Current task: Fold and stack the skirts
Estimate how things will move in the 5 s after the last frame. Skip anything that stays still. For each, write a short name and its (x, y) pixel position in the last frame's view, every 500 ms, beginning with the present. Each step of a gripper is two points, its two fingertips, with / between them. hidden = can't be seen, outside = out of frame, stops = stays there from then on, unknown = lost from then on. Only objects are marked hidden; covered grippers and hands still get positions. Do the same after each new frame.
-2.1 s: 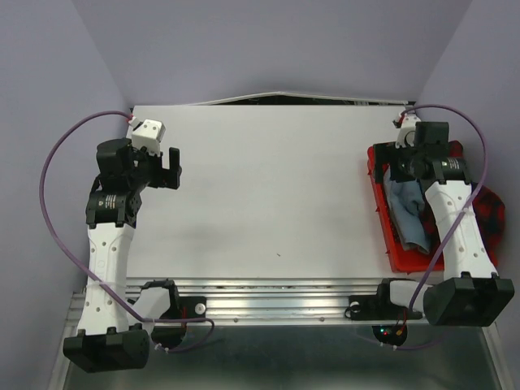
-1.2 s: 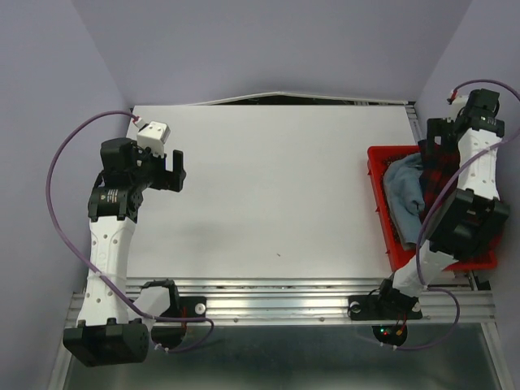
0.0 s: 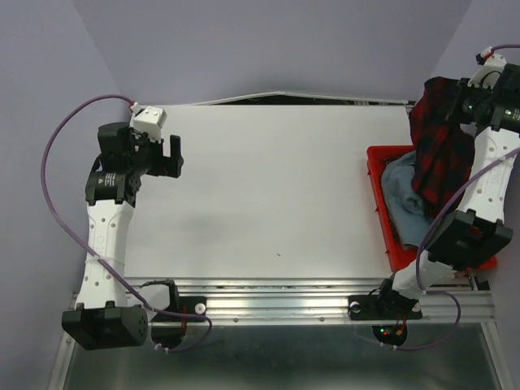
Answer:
red plaid skirt: (446, 156) (325, 136) (280, 200) (295, 198) (295, 198) (295, 196) (269, 167) (259, 166) (258, 167) (257, 163) (253, 156)
robot's left gripper: (154, 154)/(183, 160) (136, 136)/(164, 137) (144, 151)/(168, 155) (199, 173)/(217, 186) (235, 181)/(253, 195) (239, 188)/(245, 192) (225, 186)/(225, 186) (231, 199)/(231, 199) (231, 198)/(231, 198) (228, 198)/(228, 198) (215, 190)/(215, 190)
robot's right gripper: (440, 107)/(441, 107) (313, 102)/(313, 102) (275, 217)/(275, 216) (297, 217)/(303, 190) (303, 207)/(318, 189) (313, 208)/(321, 200) (297, 147)/(313, 134) (305, 180)/(315, 172) (278, 212)/(285, 202) (287, 201)/(291, 197) (309, 155)/(309, 155)

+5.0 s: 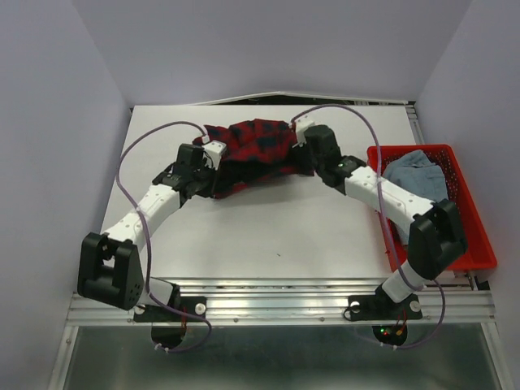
red plaid skirt: (253, 155) (251, 160) (247, 181) (244, 204) (241, 205) (240, 205) (240, 202) (246, 187) (243, 126) (243, 114) (248, 152)
robot's left gripper: (213, 188)/(213, 188) (185, 133)/(185, 133) (195, 178)/(195, 178) (199, 198)/(199, 198) (195, 199)/(195, 199) (195, 200)/(195, 200) (188, 186)/(188, 186) (187, 170)/(187, 170) (179, 82)/(179, 82) (180, 128)/(180, 128) (189, 198)/(189, 198)
robot's right gripper: (313, 150)/(313, 150) (331, 106)/(331, 106) (324, 180)/(324, 180) (324, 204)/(339, 192) (313, 211)/(324, 190) (300, 208)/(303, 190) (317, 161)/(317, 161) (325, 144)/(325, 144) (314, 64)/(314, 64) (313, 109)/(313, 109) (302, 186)/(302, 186)

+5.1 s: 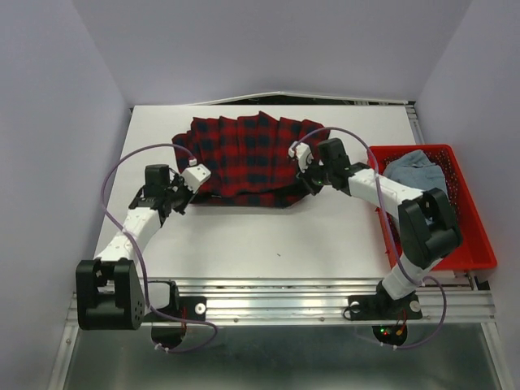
red plaid skirt: (249, 160) (249, 170) (249, 170) (250, 171) (252, 170) (251, 161) (248, 154) (248, 154) (247, 154) (245, 154) (239, 155)
robot's left gripper: (189, 198)/(189, 198) (180, 193)/(193, 211) (198, 194)/(210, 206) (205, 202)/(205, 202) (190, 204)/(196, 209) (177, 159)/(185, 162) (182, 155)/(191, 158) (218, 186)/(226, 197) (239, 202)/(246, 216) (243, 214)/(243, 214) (240, 221)/(240, 221)
robot's right gripper: (302, 185)/(302, 185) (301, 200)/(310, 182) (298, 203)/(308, 195) (311, 215)/(311, 215) (314, 216)/(314, 216) (324, 167)/(334, 158) (310, 160)/(326, 153) (284, 179)/(296, 177) (283, 170)/(295, 169) (287, 174)/(297, 173) (285, 176)/(295, 174)

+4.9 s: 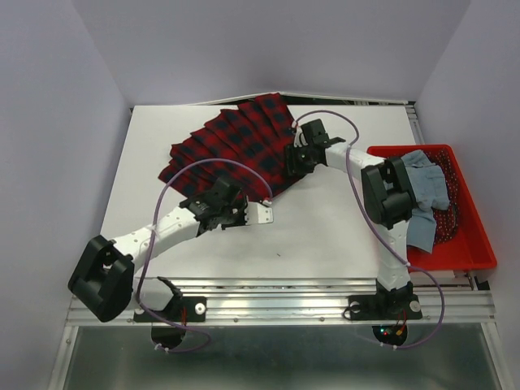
robot's left gripper: (239, 216)/(239, 216) (250, 210)/(252, 229) (223, 194)/(226, 197) (232, 207)/(236, 209) (243, 205)/(247, 207) (245, 206)/(248, 206) (242, 207)/(245, 207) (206, 195)/(210, 197) (192, 170)/(202, 180) (217, 212)/(221, 218) (212, 218)/(212, 218)
robot's right gripper: (286, 175)/(296, 174) (284, 182)/(295, 180) (278, 176)/(285, 173) (261, 226)/(270, 221) (247, 229)/(256, 221) (241, 224)/(249, 218) (247, 246)/(248, 245) (285, 138)/(291, 136) (289, 166)/(303, 165) (303, 168)/(303, 168) (304, 174)/(304, 174)

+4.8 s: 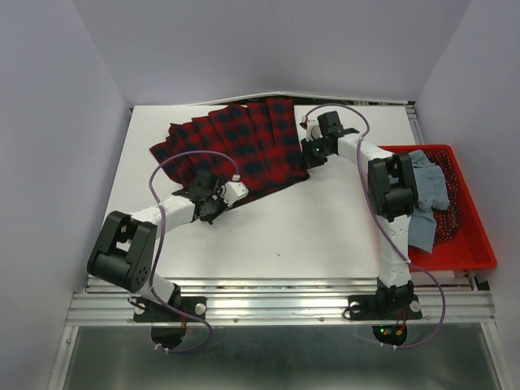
red plaid skirt: (234, 155) (234, 162) (235, 162) (235, 163) (233, 168) (232, 170) (242, 163) (243, 162) (240, 166) stops
robot's left gripper: (215, 214)/(215, 214) (209, 199)/(215, 207) (217, 202)/(227, 220) (217, 206)/(219, 210) (219, 210)/(219, 210) (220, 226)/(221, 232) (205, 178)/(217, 191) (191, 182)/(200, 187) (202, 201)/(206, 203) (200, 188)/(212, 201) (205, 172)/(212, 179)
robot's right gripper: (304, 170)/(304, 170) (304, 178)/(304, 178) (305, 180)/(305, 180) (305, 180)/(305, 180) (305, 181)/(305, 181) (306, 183)/(306, 183) (304, 150)/(316, 141) (272, 167)/(283, 156) (267, 201)/(274, 194) (291, 194)/(299, 183) (277, 192)/(285, 184)

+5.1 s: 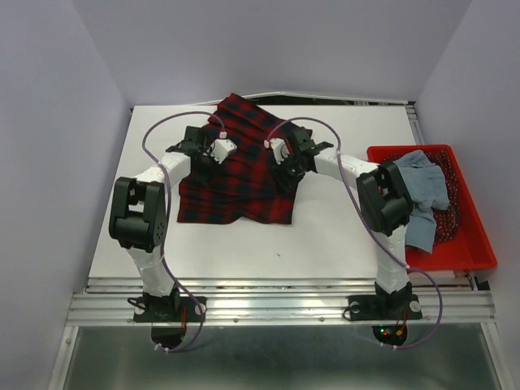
red plaid skirt: (242, 167) (256, 190) (267, 201) (267, 201) (267, 201) (267, 201) (267, 201) (267, 201) (264, 194) stops
robot's left gripper: (207, 176)/(212, 182) (232, 221)/(234, 226) (239, 169)/(245, 182) (218, 104)/(233, 113) (228, 120)/(243, 121) (223, 126)/(238, 123) (231, 127)/(241, 122) (236, 127)/(236, 127) (230, 112)/(230, 112) (226, 113)/(226, 113) (226, 113)/(226, 113)
robot's right gripper: (278, 192)/(286, 184) (299, 212)/(303, 202) (308, 209)/(311, 194) (314, 134)/(328, 125) (314, 151)/(329, 150) (312, 150)/(323, 151) (312, 151)/(320, 152) (314, 153)/(315, 153) (314, 145)/(314, 145) (314, 144)/(324, 143) (307, 140)/(317, 141)

